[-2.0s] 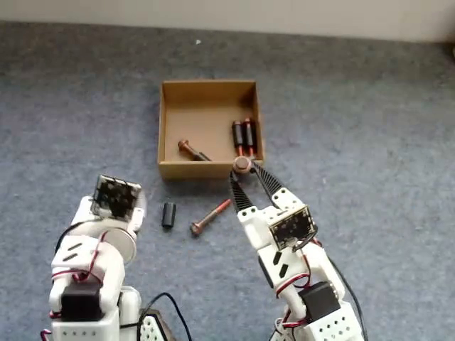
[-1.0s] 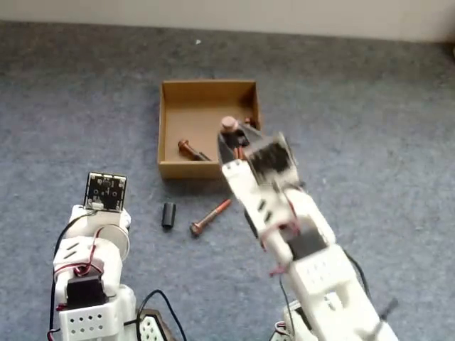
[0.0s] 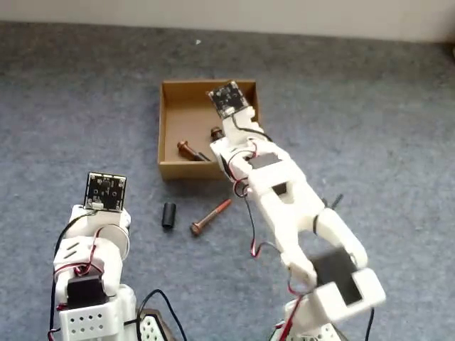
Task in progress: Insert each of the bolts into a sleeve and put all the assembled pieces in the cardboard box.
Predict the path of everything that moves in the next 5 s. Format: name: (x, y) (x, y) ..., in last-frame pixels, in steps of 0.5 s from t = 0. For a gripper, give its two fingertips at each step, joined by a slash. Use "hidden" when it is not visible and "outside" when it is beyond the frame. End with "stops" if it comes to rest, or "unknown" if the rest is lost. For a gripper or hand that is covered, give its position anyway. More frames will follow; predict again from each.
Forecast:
copper bolt with black sleeve: (223, 144) hidden (208, 151) stops
black sleeve: (168, 215) (168, 215) hidden hidden hidden (284, 188) (298, 189) (314, 189) stops
left gripper: (109, 207)/(117, 207) (90, 207)/(98, 207) (90, 207)/(98, 207) (90, 207)/(98, 207) (92, 207)/(101, 207) (120, 200)/(131, 201) (159, 204)/(169, 212) (193, 210)/(205, 230) (199, 212)/(211, 227) (203, 215)/(209, 221) (165, 207)/(171, 207)
right gripper: (213, 139)/(232, 130) (182, 175)/(198, 166) (162, 209)/(181, 200) (161, 217)/(176, 211) (206, 196)/(220, 190) (265, 190)/(280, 188) (290, 189)/(306, 191) (306, 188)/(322, 193) stops

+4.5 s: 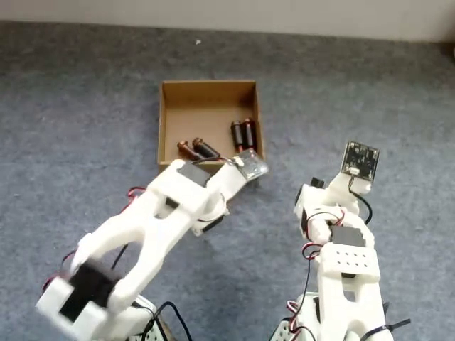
copper bolt: hidden hidden hidden (141, 202) (152, 197) stops
left gripper: (203, 215)/(209, 221) (165, 207)/(171, 207) (136, 203)/(141, 196) (143, 207)/(148, 196) (150, 202)/(168, 176) (149, 202)/(175, 180) (144, 199)/(176, 186) (132, 190)/(157, 199) (143, 185)/(154, 206) (150, 187)/(157, 206) (156, 188)/(159, 207)

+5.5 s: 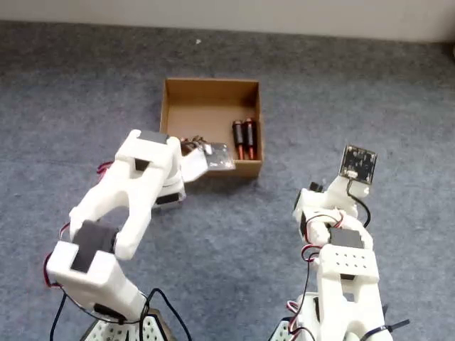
copper bolt: hidden hidden hidden hidden (193, 166) (198, 165) (200, 164) (200, 166) (214, 185) (233, 179) (244, 175)
black sleeve: (313, 193) (316, 194) (301, 189) (286, 184) (270, 178) (234, 194) (218, 196) (218, 190) (218, 189) (234, 181) (244, 177)
left gripper: (166, 195)/(167, 202) (164, 178)/(170, 183) (170, 170)/(179, 174) (177, 163)/(187, 164) (183, 156)/(196, 155) (186, 156)/(201, 155) (188, 156)/(203, 155) (188, 156)/(203, 156) (200, 176)/(218, 180) (167, 176)/(195, 177) (143, 183)/(177, 181)
right gripper: (304, 190)/(321, 193) (308, 191)/(324, 195) (292, 187)/(309, 188) (276, 183)/(294, 182) (259, 179)/(279, 175) (225, 198)/(242, 187) (209, 201)/(225, 187) (208, 195)/(225, 179) (209, 195)/(225, 178) (225, 186)/(242, 171) (234, 181)/(252, 167)

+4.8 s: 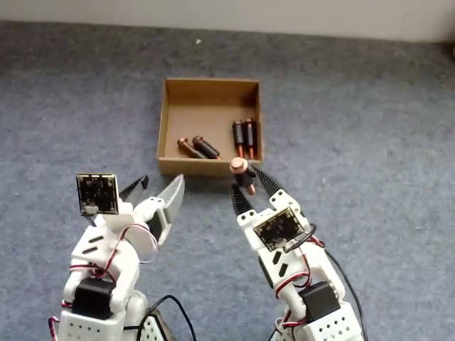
copper bolt: (244, 175) (244, 175) (244, 175) (246, 155) (228, 139) hidden (222, 146) stops
black sleeve: (244, 177) (244, 177) (244, 177) (246, 156) (228, 140) hidden (223, 148) stops
left gripper: (147, 176)/(182, 175) (136, 193)/(171, 191) (135, 201)/(144, 202) stops
right gripper: (234, 181)/(252, 167) (234, 181)/(252, 167) (234, 181)/(252, 167) (234, 158)/(256, 143) (218, 143)/(237, 132) (215, 135)/(233, 126) (218, 136)/(233, 127) (230, 150)/(240, 144) (246, 160)/(255, 155) (262, 168)/(269, 163) (276, 198)/(284, 195)

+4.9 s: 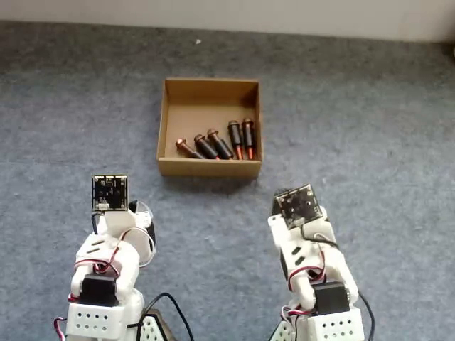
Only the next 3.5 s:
left gripper: (135, 201)/(143, 202) (135, 205)/(142, 207) (133, 216)/(140, 218) (128, 236)/(136, 238) (127, 240)/(135, 242) stops
right gripper: (276, 193)/(284, 190) (277, 215)/(285, 214) (278, 232)/(287, 232) (279, 242)/(288, 241) stops

